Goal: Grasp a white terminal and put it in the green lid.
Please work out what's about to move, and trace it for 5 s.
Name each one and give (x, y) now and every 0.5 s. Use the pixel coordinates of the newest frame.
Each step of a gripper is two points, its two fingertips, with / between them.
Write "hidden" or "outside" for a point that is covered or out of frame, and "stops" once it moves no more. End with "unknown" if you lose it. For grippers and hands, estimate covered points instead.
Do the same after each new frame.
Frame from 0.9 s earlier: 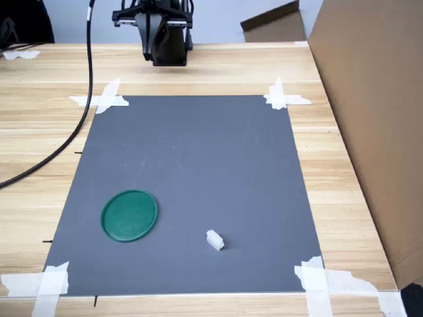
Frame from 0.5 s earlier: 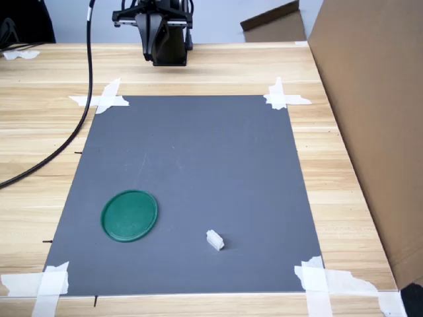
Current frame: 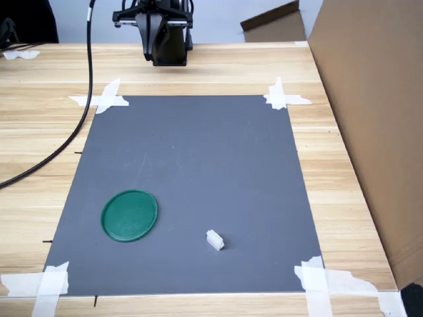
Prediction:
gripper: (152, 61)/(152, 61) (153, 59)/(153, 59) (154, 47)/(154, 47) (156, 78)/(149, 81) (189, 105)/(160, 123) (209, 155)/(187, 183) (226, 196)/(208, 225) (217, 220)/(198, 248) (220, 224)/(199, 251) (229, 217)/(204, 243) (224, 202)/(197, 228)

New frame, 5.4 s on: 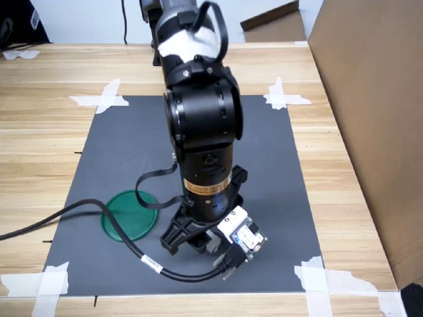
white terminal block: (211, 242) (213, 235) (215, 229) (175, 197) (130, 161) hidden hidden hidden hidden (123, 207) (123, 207)
gripper: (220, 222)/(196, 248) (221, 228)/(199, 252) (218, 221)/(203, 235) (227, 165)/(208, 179) (138, 156)/(118, 167) (125, 186)/(107, 197) (142, 197)/(126, 209) (140, 197)/(123, 209) (136, 199)/(108, 215) (113, 138)/(79, 142) (113, 9)/(113, 9)

